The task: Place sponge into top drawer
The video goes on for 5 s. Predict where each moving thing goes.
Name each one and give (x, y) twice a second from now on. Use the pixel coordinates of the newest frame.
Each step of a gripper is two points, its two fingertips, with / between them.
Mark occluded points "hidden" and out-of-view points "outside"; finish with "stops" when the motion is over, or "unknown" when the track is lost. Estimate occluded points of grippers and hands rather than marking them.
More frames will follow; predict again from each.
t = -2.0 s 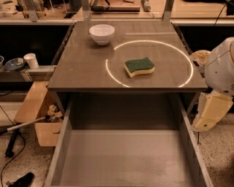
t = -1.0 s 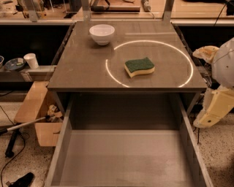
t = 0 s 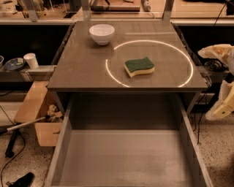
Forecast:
robot gripper: (199, 53)/(207, 117) (194, 52)/(205, 114) (192, 51)/(202, 112) (183, 44)/(195, 101) (177, 38)/(188, 90) (176, 37)/(188, 88) (173, 34)/(186, 84) (170, 32)/(182, 79) (167, 30)/(179, 76) (165, 28)/(175, 73) (163, 26)/(172, 71)

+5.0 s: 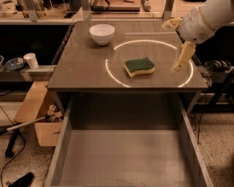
robot gripper: (163, 26)/(172, 71) (158, 27)/(168, 69) (153, 27)/(164, 67) (150, 29)/(162, 67) (149, 33)/(160, 69) (148, 37)/(159, 72) (147, 39)/(157, 73) (146, 44)/(156, 76) (146, 47)/(155, 78) (146, 49)/(155, 79) (145, 53)/(152, 78)

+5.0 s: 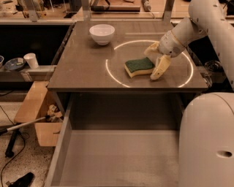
green and yellow sponge: (139, 67) (138, 68) (138, 68) (139, 68) (139, 68) (140, 63) (142, 58) (138, 63) (136, 70) (134, 78) (137, 82)
robot gripper: (145, 53)/(152, 78) (145, 59)/(150, 76) (146, 61)/(150, 75) (146, 61)/(150, 75) (146, 60)/(150, 75) (148, 55)/(152, 70) (150, 50)/(154, 65) (146, 54)/(150, 70) (145, 61)/(149, 79) (144, 68)/(147, 88) (148, 71)/(150, 92)

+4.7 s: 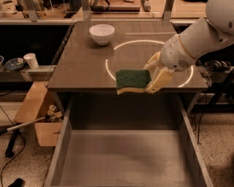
green and yellow sponge: (133, 81) (139, 82) (143, 85) (145, 92) (146, 101) (148, 107) (148, 112) (149, 119) (148, 128) (147, 132) (146, 135)
robot gripper: (144, 70)/(147, 91) (150, 72)/(152, 92) (154, 76)/(156, 96) (157, 83)/(157, 103) (158, 93)/(157, 112) (159, 99)/(158, 118) (160, 105)/(158, 123) (160, 113)/(159, 132) (159, 122)/(157, 141) (158, 127)/(156, 144) (157, 129)/(155, 147)

